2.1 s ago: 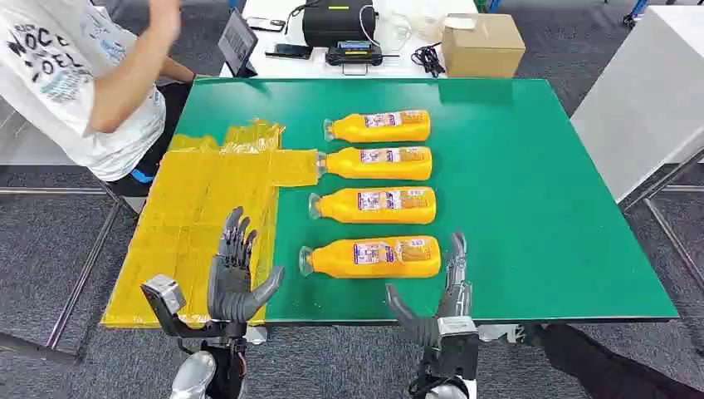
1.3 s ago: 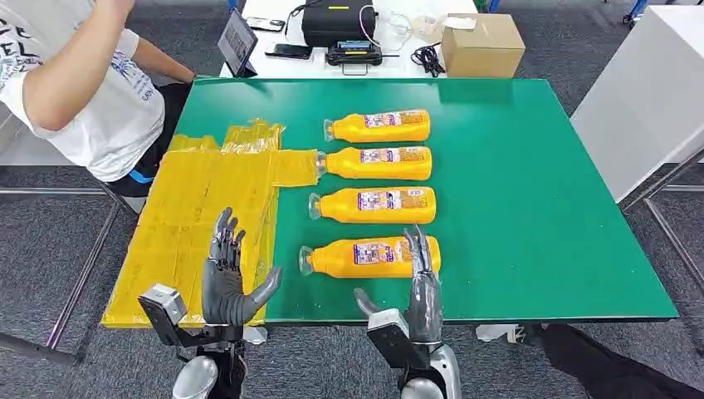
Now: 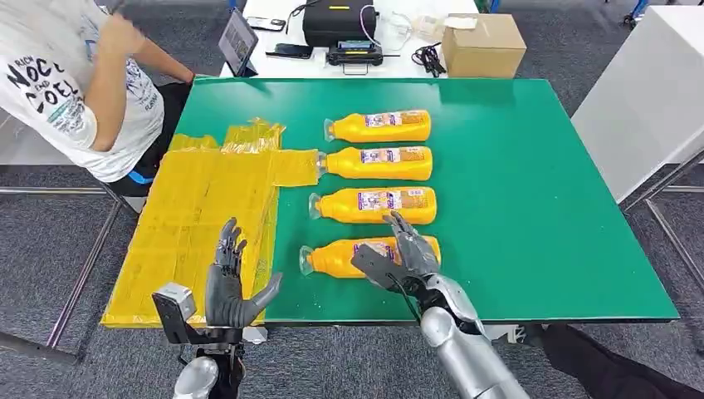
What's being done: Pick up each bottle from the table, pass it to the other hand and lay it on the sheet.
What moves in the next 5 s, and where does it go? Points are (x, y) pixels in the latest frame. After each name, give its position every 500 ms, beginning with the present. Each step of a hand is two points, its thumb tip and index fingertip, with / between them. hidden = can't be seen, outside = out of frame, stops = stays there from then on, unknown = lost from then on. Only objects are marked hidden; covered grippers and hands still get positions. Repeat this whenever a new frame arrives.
orange detergent bottle: (374, 257) (373, 255) (372, 247) (375, 251) (376, 252) (380, 255) (385, 258) (377, 246) (347, 227) (396, 225) (346, 264)
orange detergent bottle: (376, 205) (376, 205) (375, 196) (375, 194) (375, 194) (375, 194) (375, 194) (375, 194) (375, 194) (379, 205) (393, 246)
left robot hand: (279, 274)/(234, 218) (280, 277)/(240, 223) (283, 274)/(242, 224) (285, 274)/(245, 223) (289, 275)/(249, 223) (293, 276)/(255, 224) (297, 277)/(262, 225) (296, 278)/(262, 226) (261, 271)/(206, 225) (219, 269)/(158, 220) (268, 290)/(235, 216)
right robot hand: (366, 272)/(391, 213) (374, 277)/(385, 211) (384, 262)/(381, 202) (394, 264)/(385, 207) (401, 271)/(384, 217) (411, 278)/(390, 224) (421, 284)/(398, 229) (411, 271)/(400, 223) (370, 276)/(385, 220) (392, 274)/(437, 231) (352, 313)/(389, 265)
human hand on the left: (130, 26)/(141, 40) (139, 62)/(145, 73) (140, 60)/(147, 71) (141, 60)/(148, 71) (142, 61)/(149, 72) (142, 60)/(150, 71) (142, 60)/(150, 71) (143, 61)/(151, 72) (209, 71)/(217, 79) (327, 199)/(338, 217) (329, 232)/(333, 252)
human hand on the right: outside (218, 67)/(222, 73) (227, 24)/(224, 44) (227, 28)/(225, 38) (224, 26)/(225, 35) outside outside outside outside outside outside

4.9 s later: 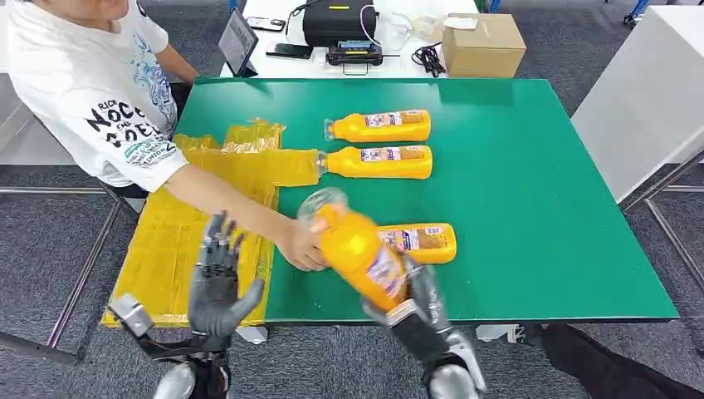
orange detergent bottle: (361, 256) (287, 298) (282, 294) (280, 296) (271, 306) (266, 309) (257, 311) (249, 290) (228, 241) (205, 197) (200, 201)
orange detergent bottle: (393, 245) (393, 251) (393, 250) (392, 251) (391, 255) (397, 254) (401, 261) stops
orange detergent bottle: (378, 162) (378, 162) (381, 163) (394, 194) (393, 201) stops
orange detergent bottle: (381, 127) (381, 127) (381, 127) (381, 127) (381, 127) (381, 127) (381, 127) (381, 127) (381, 127) (382, 131) (387, 142)
left robot hand: (261, 281)/(222, 212) (297, 324)/(285, 234) (304, 333)/(294, 245) (302, 332)/(293, 248) (294, 327)/(293, 270) (285, 330)/(277, 277) (270, 331)/(267, 277) (261, 302)/(255, 254) (246, 248)/(218, 212) (230, 211)/(190, 178) (218, 219)/(210, 180)
right robot hand: (364, 303)/(405, 258) (303, 351)/(326, 292) (298, 352)/(321, 291) (297, 352)/(317, 290) (289, 353)/(307, 293) (286, 357)/(303, 296) (283, 361)/(298, 293) (320, 333)/(320, 260) (383, 292)/(366, 219) (403, 273)/(393, 196) (398, 265)/(387, 187)
human hand on the left: (326, 234)/(330, 251) (341, 225)/(343, 257) (340, 150)/(347, 168) (337, 184)/(348, 203) (341, 232)/(339, 248) (336, 223)/(342, 240) (278, 134)/(289, 147) (164, 69)/(172, 73) (224, 77)/(232, 81) (329, 114)/(339, 120) (333, 129)/(343, 138)

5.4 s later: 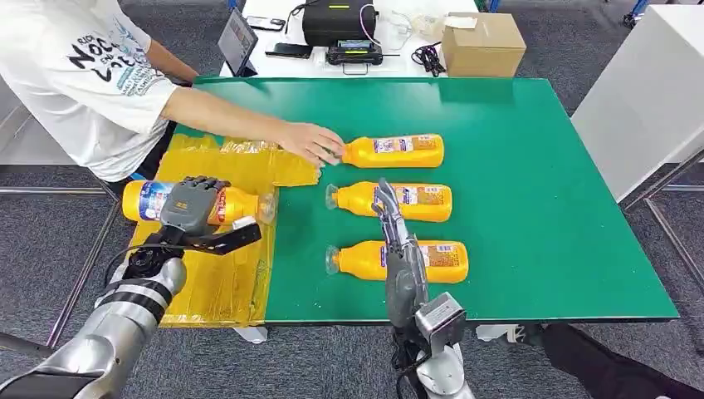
orange detergent bottle: (195, 204) (191, 222) (192, 228) (199, 233) (199, 233) (198, 234) (200, 233) (209, 138) (219, 131) stops
left robot hand: (209, 226)/(225, 182) (211, 239)/(221, 200) (212, 247)/(218, 202) (225, 256)/(228, 200) (239, 246)/(234, 196) (231, 234)/(234, 195) (165, 216)/(144, 152) (163, 205)/(88, 157) (216, 222)/(140, 166) (236, 225)/(167, 168) (256, 230)/(194, 172)
right robot hand: (394, 259)/(382, 180) (384, 264)/(363, 184) (380, 269)/(356, 187) (383, 265)/(364, 188) (385, 265)/(367, 189) (385, 265)/(367, 193) (356, 260)/(357, 202) (396, 262)/(416, 198) (431, 285)/(433, 223) (437, 292)/(433, 231) (440, 295)/(433, 236)
human hand on the left: (337, 141)/(345, 153) (152, 17)/(164, 11) (144, 34)/(152, 35) (135, 33)/(145, 36) (137, 38)/(147, 41) (150, 55)/(158, 60) (156, 205)/(165, 218) (173, 121)/(176, 132) (167, 93)/(174, 99) (167, 115)/(171, 127) (167, 129)/(169, 143)

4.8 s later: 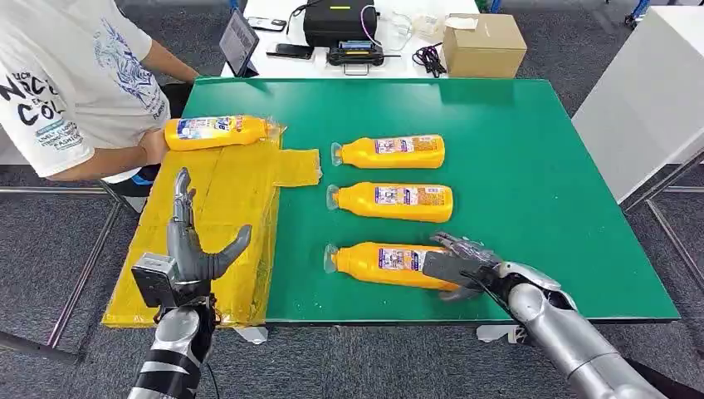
orange detergent bottle: (399, 266) (393, 265) (387, 264) (373, 249) (368, 214) (378, 210) (345, 232) (302, 257) (294, 264) (276, 273) (272, 278)
left robot hand: (248, 227)/(184, 169) (267, 236)/(210, 177) (278, 244)/(226, 185) (273, 246)/(219, 187) (234, 239)/(160, 186) (239, 253)/(185, 192) (274, 276)/(243, 214) (288, 287)/(255, 236) (284, 290)/(260, 233) (285, 310)/(286, 230) (284, 316)/(285, 236)
right robot hand: (440, 295)/(433, 236) (436, 295)/(433, 239) (428, 296)/(431, 246) (411, 289)/(420, 237) (395, 270)/(420, 218) (399, 269)/(431, 218) (371, 290)/(400, 236) (333, 317)/(358, 258) (316, 324)/(345, 269) (301, 333)/(329, 278) (299, 337)/(324, 281)

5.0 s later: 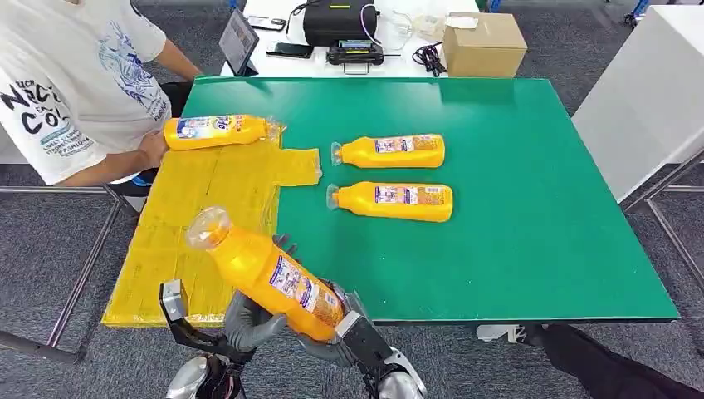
orange detergent bottle: (272, 278) (272, 285) (271, 285) (265, 278) (240, 257) (189, 200) (190, 187) (187, 198) (174, 220) (187, 237) (194, 237)
orange detergent bottle: (393, 201) (393, 201) (393, 201) (393, 201) (393, 201) (405, 218) (410, 243) (412, 259) stops
left robot hand: (284, 316)/(285, 236) (285, 310)/(282, 250) (284, 309)/(281, 252) (281, 301)/(278, 247) (262, 276)/(256, 233) (221, 217)/(167, 192) (210, 208)/(185, 168) (198, 221)/(203, 168) (184, 244)/(189, 192) (193, 260)/(201, 212) (199, 261)/(211, 215)
right robot hand: (299, 337)/(324, 281) (294, 343)/(319, 287) (292, 348)/(316, 286) (295, 355)/(312, 276) (314, 321)/(332, 251) (375, 290)/(367, 209) (395, 271)/(386, 189) (399, 261)/(394, 183) (399, 263)/(394, 187) (396, 266)/(387, 189) (392, 269)/(379, 193)
human hand on the left: (166, 133)/(169, 147) (166, 142)/(168, 153) (164, 150)/(165, 159) (161, 146)/(164, 154) (252, 128)/(261, 139) (351, 189)/(358, 212) (374, 201)/(375, 221) (289, 119)/(292, 131) (157, 0)/(168, 7) outside outside

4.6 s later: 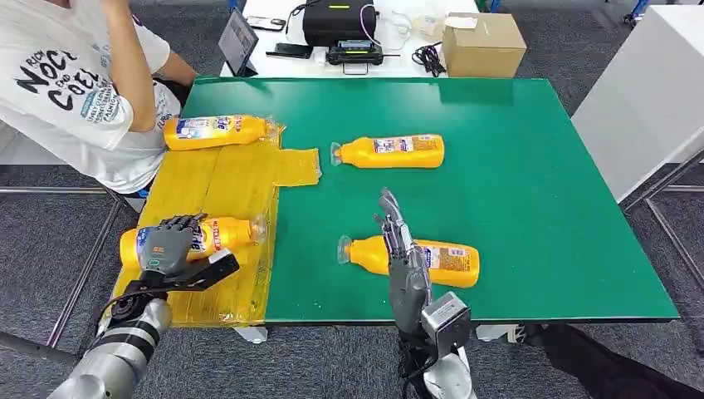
orange detergent bottle: (189, 239) (195, 236) (198, 236) (199, 240) (201, 244) (206, 218) (211, 184) (215, 156) stops
orange detergent bottle: (412, 260) (412, 260) (412, 260) (412, 260) (412, 260) (413, 260) (413, 260) (413, 260) (413, 257) (422, 253) (430, 252)
left robot hand: (196, 262)/(205, 216) (200, 260)/(212, 215) (216, 262)/(216, 202) (210, 247)/(208, 194) (205, 232)/(200, 186) (203, 229)/(178, 183) (203, 229)/(153, 182) (211, 237)/(149, 187) (227, 245)/(170, 194) (237, 248)/(184, 196) (238, 246)/(185, 197)
right robot hand: (395, 267)/(385, 190) (392, 270)/(377, 194) (387, 271)/(371, 196) (387, 269)/(369, 197) (386, 267)/(367, 198) (385, 268)/(379, 202) (384, 269)/(395, 207) (387, 272)/(413, 215) (398, 277)/(420, 215) (419, 277)/(427, 214) (431, 278)/(433, 216)
human hand on the left: outside outside outside outside outside outside outside (183, 137)/(194, 147) (171, 117)/(179, 129) (159, 100)/(166, 111) (156, 97)/(164, 107)

